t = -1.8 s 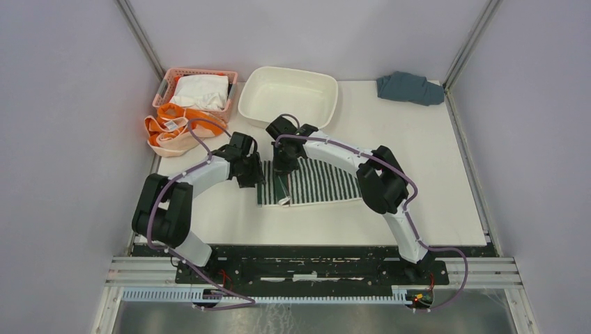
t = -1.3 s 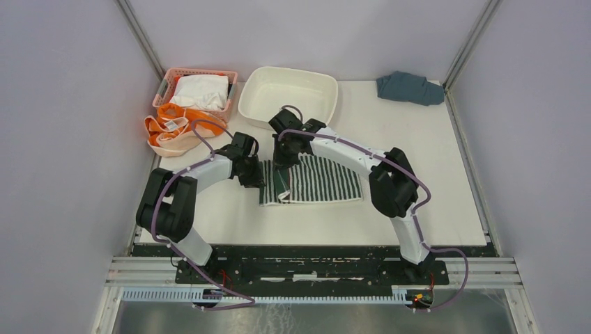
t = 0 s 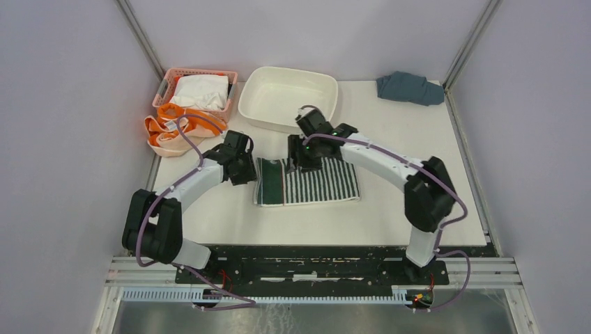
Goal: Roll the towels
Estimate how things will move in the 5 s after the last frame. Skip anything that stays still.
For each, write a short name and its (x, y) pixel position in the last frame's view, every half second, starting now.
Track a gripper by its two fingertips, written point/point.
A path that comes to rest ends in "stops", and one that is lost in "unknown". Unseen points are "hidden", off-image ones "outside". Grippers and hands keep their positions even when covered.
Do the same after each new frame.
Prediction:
green and white striped towel: (307, 182) (307, 181) (311, 181) (313, 181) (313, 180) (312, 180) (309, 182) (305, 185) (303, 188) (303, 191) (302, 194)
robot's left gripper: (247, 181)/(256, 179) (244, 182)/(259, 177) (247, 188)/(262, 182) (257, 179)/(267, 175) (274, 165)/(277, 163) (263, 171)/(267, 167) (272, 192)/(280, 188) (263, 206)/(269, 202) (264, 187)/(272, 182) (261, 196)/(268, 192) (269, 166)/(281, 160)
robot's right gripper: (288, 170)/(302, 170) (346, 180)/(364, 181) (360, 195)/(370, 196) (352, 173)/(363, 176) (342, 153)/(349, 158) (352, 149)/(358, 155) (346, 173)/(351, 178) (350, 181)/(355, 186) (328, 152)/(333, 156) (334, 162)/(339, 166) (336, 208)/(344, 210)

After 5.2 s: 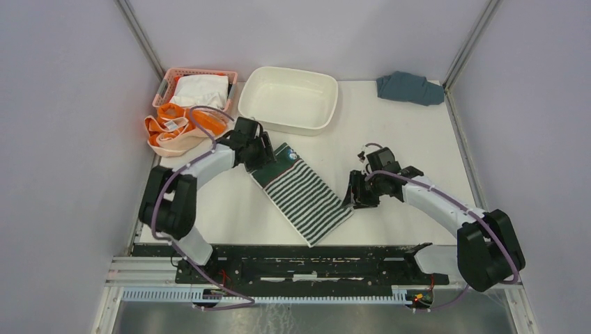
green and white striped towel: (302, 194) (304, 194) (311, 183) (317, 183) (316, 183) (307, 179) (304, 180) stops
robot's left gripper: (262, 166)/(277, 160) (254, 196)/(269, 189) (290, 158)/(303, 154) (300, 152)/(316, 151) (258, 160)/(281, 156) (232, 190)/(252, 178) (238, 197)/(256, 183) (249, 206)/(264, 192) (256, 209)/(269, 196) (262, 210)/(270, 202) (265, 206)/(266, 205)
robot's right gripper: (342, 205)/(352, 207) (336, 207)/(346, 206) (329, 219)/(339, 218) (331, 214)/(345, 208) (316, 225)/(327, 215) (285, 212)/(295, 202) (291, 212)/(300, 200) (294, 223)/(301, 213) (299, 219)/(300, 218) (297, 222)/(298, 222) (293, 227)/(300, 219)

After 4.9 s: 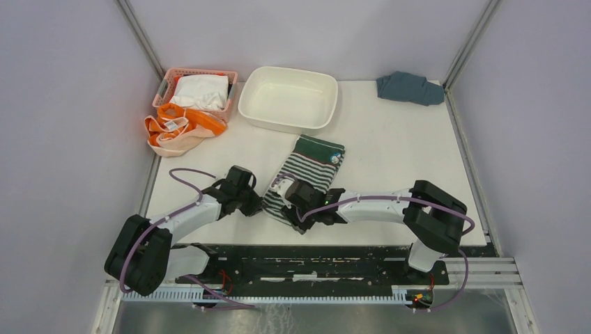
robot's left gripper: (265, 205)/(266, 205) (265, 205)/(265, 205) (263, 203)/(265, 201) (249, 194)/(260, 180) (248, 214)/(257, 200) (258, 213)/(266, 200) (263, 207)/(271, 194) (266, 203)/(274, 191) (267, 202)/(275, 190) (268, 200)/(276, 188) (272, 196)/(280, 186)
robot's right gripper: (294, 227)/(300, 219) (295, 230)/(301, 220) (298, 222)/(298, 222) (294, 223)/(294, 223) (295, 219)/(295, 219) (295, 219)/(295, 219) (296, 217)/(297, 218) (294, 209)/(302, 203) (286, 218)/(292, 209) (293, 216)/(300, 206) (298, 212)/(305, 201)

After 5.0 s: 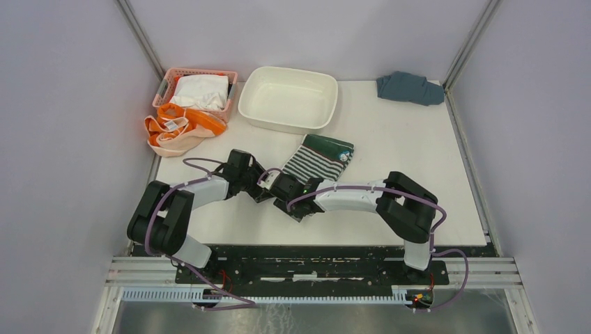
green and white striped towel: (312, 175) (312, 175) (312, 175) (312, 173) (302, 186) (297, 191) (301, 185) (304, 182) (306, 180) (309, 179) (311, 179)
robot's left gripper: (272, 195)/(280, 186) (273, 194)/(280, 186) (274, 194)/(281, 186) (274, 191)/(281, 183) (255, 206)/(267, 196) (246, 210)/(260, 199) (252, 206)/(266, 194) (262, 203)/(273, 193) (270, 198)/(281, 189) stops
robot's right gripper: (298, 212)/(305, 201) (297, 207)/(304, 196) (299, 213)/(306, 202) (301, 201)/(303, 198) (289, 219)/(289, 219) (290, 224)/(290, 224) (296, 214)/(296, 214) (295, 211)/(295, 211) (297, 208)/(300, 208) (291, 208)/(301, 198) (296, 209)/(300, 204)

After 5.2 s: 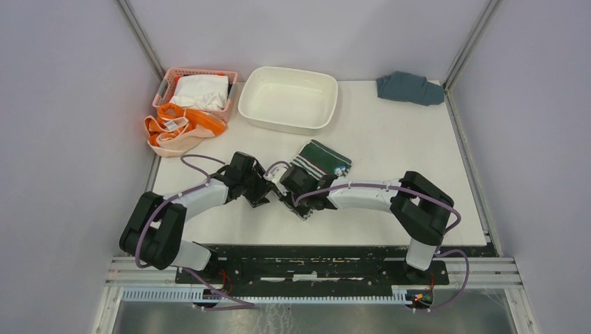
green and white striped towel: (311, 179) (303, 186) (304, 186) (308, 183) (310, 181) (312, 179) (307, 179) (294, 188) stops
robot's left gripper: (268, 200)/(280, 189) (261, 204)/(273, 191) (264, 202)/(276, 189) (273, 194)/(283, 184) (274, 193)/(284, 183) (274, 193)/(285, 182) (274, 190)/(285, 178) (253, 194)/(267, 180) (255, 203)/(269, 189) (263, 200)/(275, 187) (265, 197)/(277, 185)
robot's right gripper: (296, 208)/(296, 208) (290, 210)/(290, 210) (297, 209)/(297, 209) (300, 203)/(304, 203) (295, 209)/(305, 199) (297, 208)/(306, 196) (303, 197)/(304, 195) (288, 209)/(288, 209) (291, 209)/(291, 209) (293, 206)/(296, 206) (290, 205)/(299, 194)

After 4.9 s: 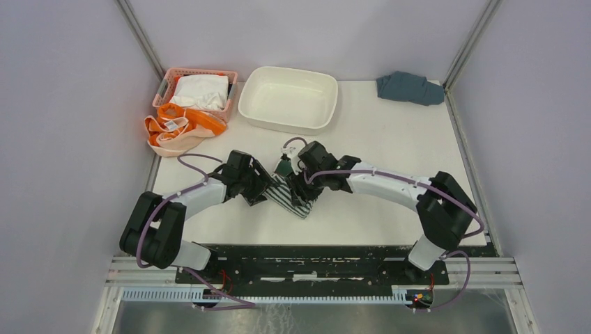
green and white striped towel: (294, 188) (296, 186) (292, 183) (282, 195) (280, 200) (284, 197) (283, 196) (283, 193) (286, 188) (281, 191) (276, 197)
robot's left gripper: (265, 197)/(277, 185) (265, 197)/(277, 185) (264, 195)/(277, 182) (249, 197)/(263, 182) (247, 209)/(260, 193) (260, 202)/(271, 189) (264, 197)/(274, 185) (270, 191)/(282, 180) (271, 183)/(285, 171) (252, 192)/(264, 176) (263, 201)/(272, 185)
robot's right gripper: (293, 203)/(301, 196) (292, 212)/(300, 199) (294, 202)/(297, 195) (284, 214)/(287, 210) (281, 216)/(284, 216) (284, 214)/(291, 213) (283, 207)/(294, 194) (289, 211)/(297, 196) (292, 202)/(296, 197) (281, 205)/(284, 202) (278, 211)/(280, 210)

